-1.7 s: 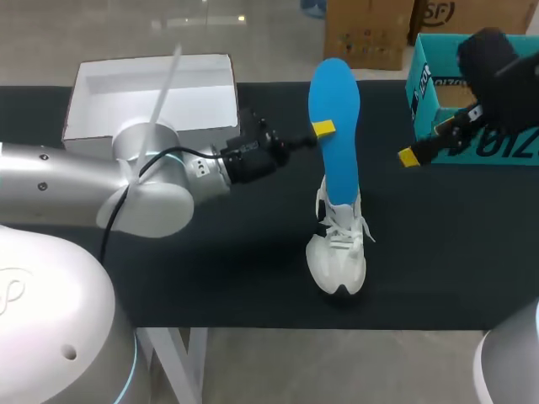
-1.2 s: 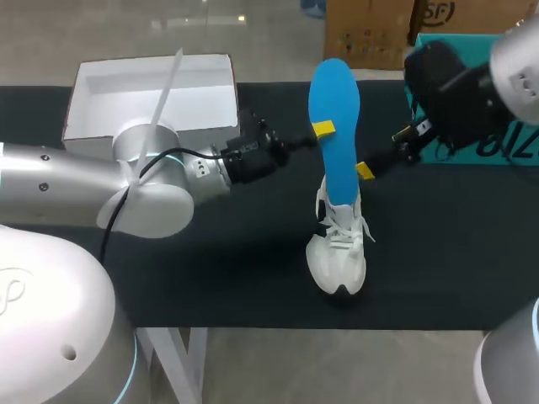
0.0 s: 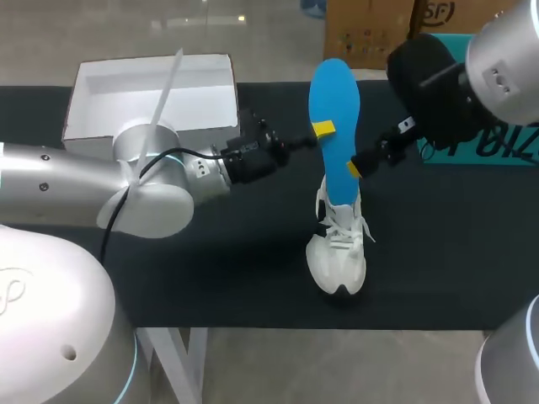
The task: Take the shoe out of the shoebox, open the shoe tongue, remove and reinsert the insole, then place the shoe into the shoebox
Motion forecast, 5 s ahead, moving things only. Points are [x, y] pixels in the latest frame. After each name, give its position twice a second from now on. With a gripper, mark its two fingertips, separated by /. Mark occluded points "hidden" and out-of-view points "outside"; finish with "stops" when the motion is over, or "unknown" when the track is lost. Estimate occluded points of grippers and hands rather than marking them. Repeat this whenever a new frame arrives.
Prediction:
black and blue insole: [336, 128] [338, 120] [340, 112] [343, 107] [349, 104] [349, 106] [340, 120] [330, 134] [321, 147] [324, 129] [318, 124]
robot's left gripper: [333, 127]/[333, 126] [336, 123]/[336, 123] [333, 118]/[334, 120] [339, 114]/[339, 116] [334, 113]/[334, 115] [336, 115]/[336, 117] [332, 121]/[331, 124] [308, 147]/[308, 150] [310, 141]/[309, 143] [315, 121]/[314, 123] [302, 128]/[301, 128]

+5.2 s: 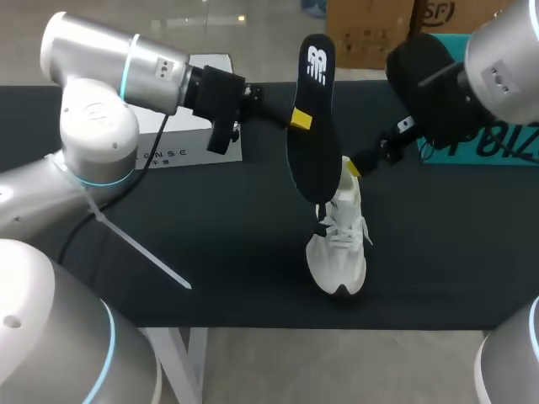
black and blue insole: [314, 123] [345, 120] stops
robot's left gripper: [309, 124]/[308, 125] [340, 121]/[339, 122] stops
robot's right gripper: [352, 170]/[392, 143] [352, 170]/[392, 143] [352, 170]/[392, 143] [352, 166]/[392, 142] [387, 153]/[409, 143] [387, 151]/[389, 143] [389, 133]/[392, 123] [371, 128]/[374, 121] [362, 129]/[363, 123] [354, 131]/[354, 127] [350, 126]/[350, 126]

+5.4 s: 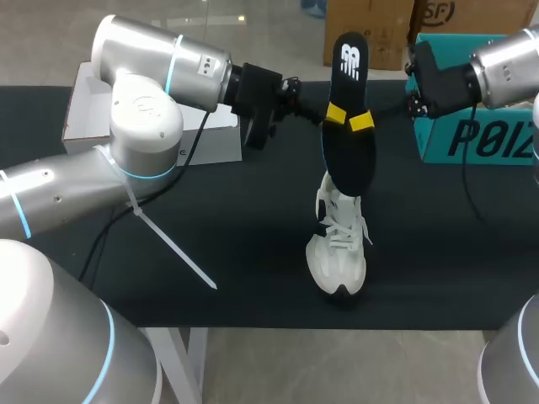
robot's left gripper: [344, 119]/[343, 120] [343, 119]/[342, 120] [343, 119]/[342, 120] [342, 119]/[342, 120] [344, 118]/[340, 122] [332, 114]/[314, 135] [291, 133]/[275, 164] [289, 137]/[274, 168] stops
robot's right gripper: [351, 125]/[351, 125] [357, 122]/[358, 120] [356, 123]/[356, 122] [353, 124]/[353, 124] [352, 124]/[352, 124] [352, 124]/[352, 124] [352, 125]/[352, 124] [352, 125]/[352, 124] [352, 124]/[352, 124] [335, 132]/[335, 132] [347, 119]/[347, 119]

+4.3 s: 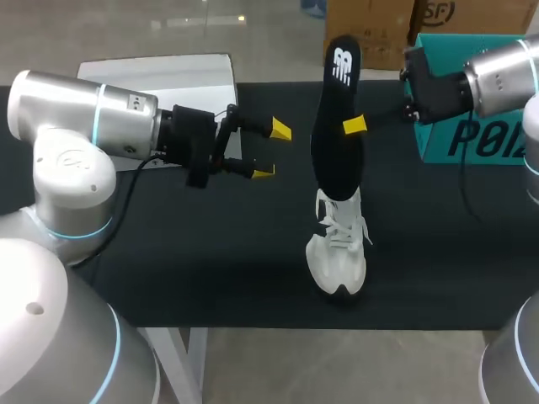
black and blue insole: [339, 122] [344, 117] [348, 115] [348, 126] [347, 136] [345, 148] [343, 160] [343, 168] [343, 177] [342, 185] [341, 194]
robot's right gripper: [344, 129]/[344, 129] [337, 126]/[338, 126] [355, 123]/[355, 123] [351, 131]/[351, 131] [353, 143]/[353, 143] [347, 150]/[347, 150] [347, 163]/[348, 163] [349, 186]/[349, 186] [343, 181]/[345, 178] [343, 175]/[345, 172] [346, 195]/[347, 195]

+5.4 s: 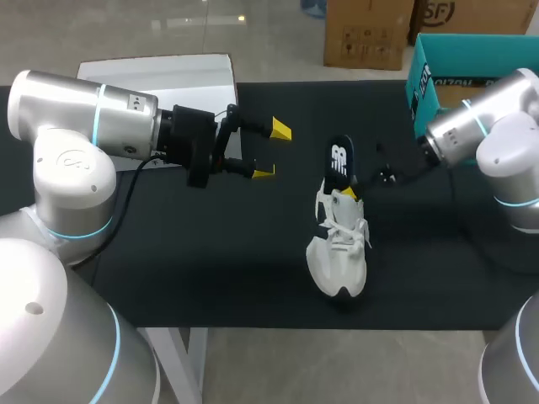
black and blue insole: [339, 201] [340, 202] [340, 208] [341, 217] [341, 224] [342, 223] [343, 227] stops
robot's right gripper: [339, 201]/[340, 201] [340, 179]/[344, 176] [344, 183]/[344, 183] [345, 203]/[345, 202] [341, 198]/[345, 196] [342, 191]/[347, 187] [346, 197]/[347, 197] [344, 207]/[345, 207] [345, 185]/[354, 180] [351, 169]/[373, 164] [348, 170]/[380, 161]

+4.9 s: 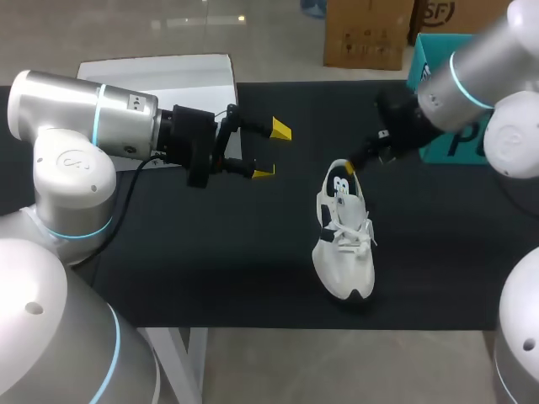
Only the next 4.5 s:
robot's right gripper: [349, 170]/[380, 161] [344, 173]/[377, 164] [333, 183]/[358, 178] [343, 188]/[344, 188] [340, 204]/[340, 204] [333, 198]/[333, 198] [340, 207]/[340, 207] [338, 201]/[338, 201] [347, 201]/[347, 201] [342, 211]/[342, 211]

